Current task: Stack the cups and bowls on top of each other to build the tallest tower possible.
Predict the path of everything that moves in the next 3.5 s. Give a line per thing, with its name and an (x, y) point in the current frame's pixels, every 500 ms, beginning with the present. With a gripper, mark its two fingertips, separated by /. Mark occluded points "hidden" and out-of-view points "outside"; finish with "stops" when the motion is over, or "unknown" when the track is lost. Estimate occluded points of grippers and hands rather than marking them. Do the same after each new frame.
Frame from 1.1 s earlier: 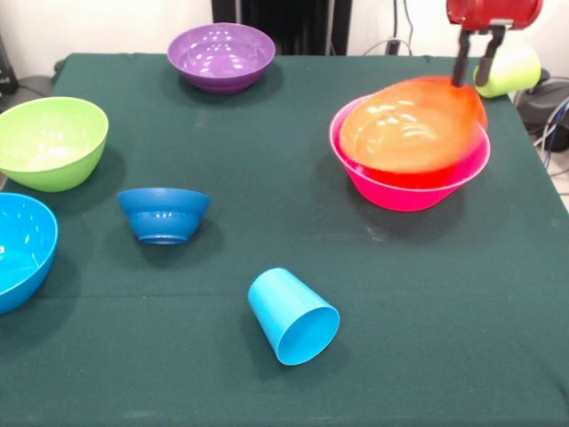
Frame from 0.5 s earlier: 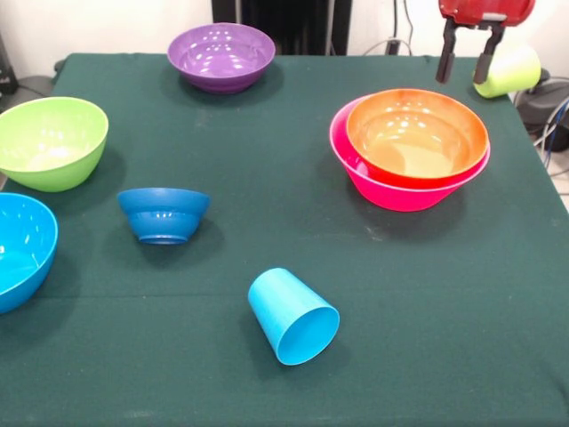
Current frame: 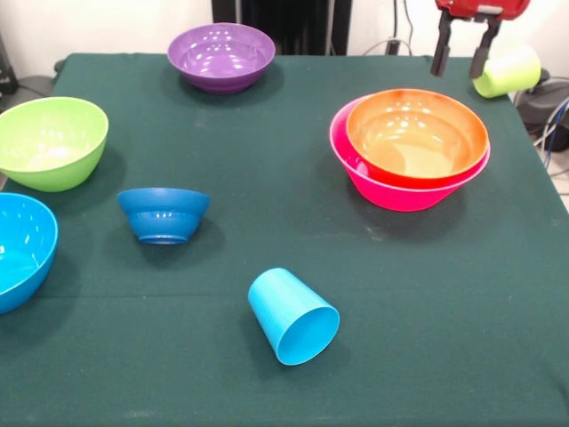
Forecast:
gripper: (475, 76)/(447, 74) (482, 21)/(447, 18) outside outside outside outside outside outside

